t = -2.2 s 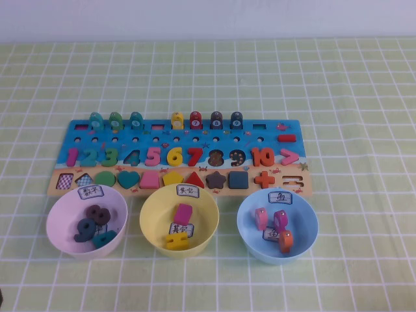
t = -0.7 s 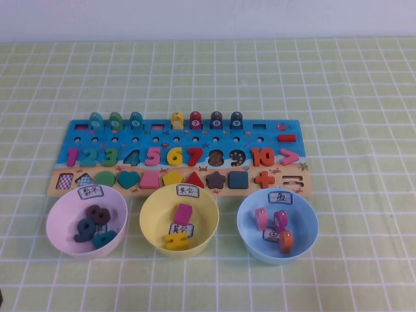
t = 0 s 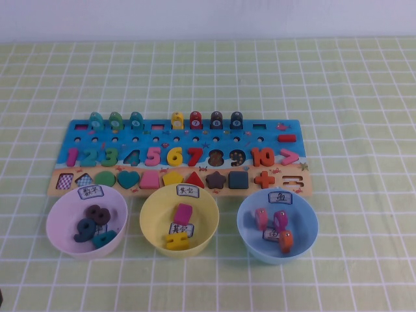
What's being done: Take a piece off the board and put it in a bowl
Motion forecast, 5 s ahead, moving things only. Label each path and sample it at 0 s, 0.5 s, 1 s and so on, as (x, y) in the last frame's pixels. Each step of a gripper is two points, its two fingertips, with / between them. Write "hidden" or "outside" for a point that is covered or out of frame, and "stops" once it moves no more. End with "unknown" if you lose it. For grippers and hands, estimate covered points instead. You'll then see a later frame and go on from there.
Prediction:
dark blue wooden fish piece: (237, 120) (237, 120) (237, 120) (237, 120) (237, 120) (237, 120) (237, 120) (248, 109) (266, 90) (285, 71) (289, 146)
robot's right gripper: outside (355, 112)/(355, 112) (247, 94)/(264, 85) (232, 115)/(251, 108) (228, 113)/(247, 107) (231, 109)/(247, 105) (230, 120)/(246, 116) (233, 122)/(244, 119) (241, 90)/(253, 86) (278, 61)/(291, 54) (318, 195)/(331, 186)

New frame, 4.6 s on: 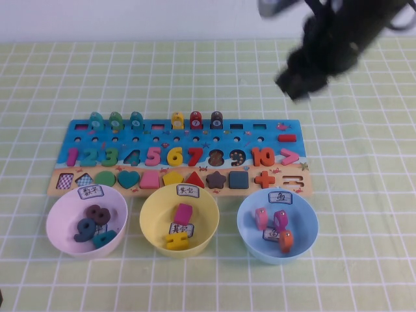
dark blue wooden fish piece: (300, 94) (286, 159) (272, 225) hidden hidden (267, 242) stops
robot's right gripper: (296, 95)/(309, 87) (310, 198)/(322, 189) (268, 232)/(273, 218) (253, 224)/(258, 211) (257, 235)/(267, 212) (292, 152)/(292, 152) (387, 152)/(387, 152) outside outside outside outside

